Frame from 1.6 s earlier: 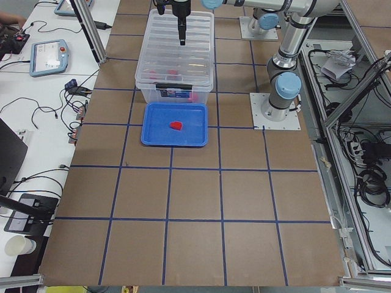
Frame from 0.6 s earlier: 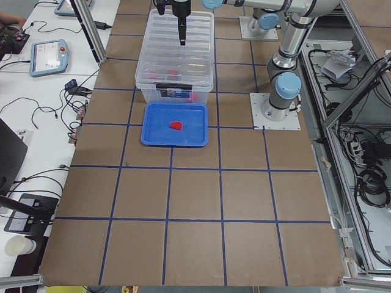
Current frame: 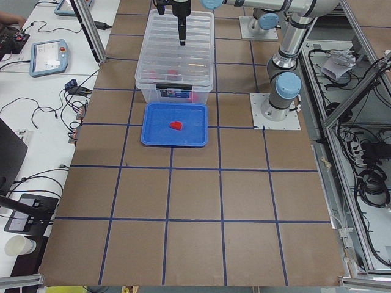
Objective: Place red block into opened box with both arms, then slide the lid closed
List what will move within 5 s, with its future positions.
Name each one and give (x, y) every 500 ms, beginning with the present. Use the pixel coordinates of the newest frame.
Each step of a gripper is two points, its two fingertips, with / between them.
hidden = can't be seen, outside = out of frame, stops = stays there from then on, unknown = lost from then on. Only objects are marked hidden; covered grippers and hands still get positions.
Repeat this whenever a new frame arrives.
clear plastic box lid: (177, 47) (177, 46) (177, 45) (177, 43) (178, 38) (178, 32) (178, 28) (179, 26) stops
robot's right gripper: outside (181, 12)/(180, 4) (181, 15)/(180, 6) (181, 12)/(180, 2) (180, 8)/outside (180, 5)/outside (181, 1)/outside outside outside outside outside

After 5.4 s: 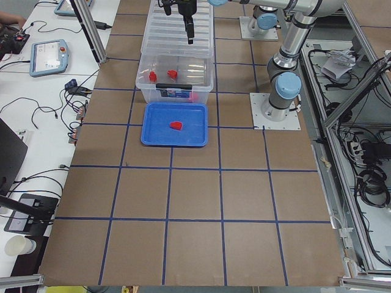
red block: (176, 126) (176, 126) (176, 126) (176, 126) (176, 126) (176, 126) (176, 126) (176, 126) (176, 126) (174, 121) (170, 107)
robot's left gripper: (191, 45)/(187, 33) (188, 46)/(189, 33) (190, 53)/(191, 40) (179, 78)/(178, 64) (171, 101)/(171, 86) (186, 120)/(186, 105) (182, 131)/(184, 117) (175, 134)/(178, 119) (177, 132)/(178, 123) (175, 126)/(176, 121) (170, 107)/(171, 102)

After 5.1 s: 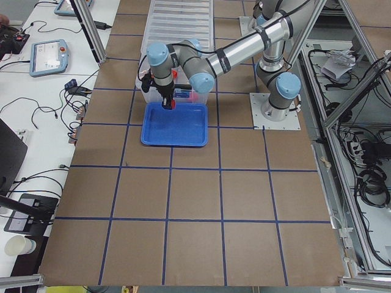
red block: (169, 104) (170, 92) (170, 80) hidden hidden hidden hidden hidden hidden hidden hidden
robot's left gripper: (169, 101)/(170, 95) (169, 71)/(169, 66) (171, 78)/(170, 73) (174, 85)/(173, 80) (174, 89)/(174, 84) (169, 86)/(170, 75) (170, 75)/(170, 63) (175, 55)/(175, 43) (181, 40)/(182, 27) stops
robot's right gripper: outside outside outside outside outside outside outside outside outside outside (186, 0)/outside

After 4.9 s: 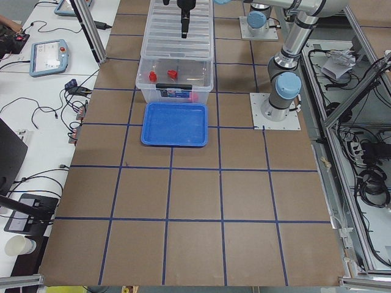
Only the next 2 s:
clear plastic box lid: (179, 26) (178, 35) (178, 42) stops
robot's right gripper: outside (186, 5)/outside (185, 11)/(185, 3) (185, 13)/(185, 5) (182, 2)/outside

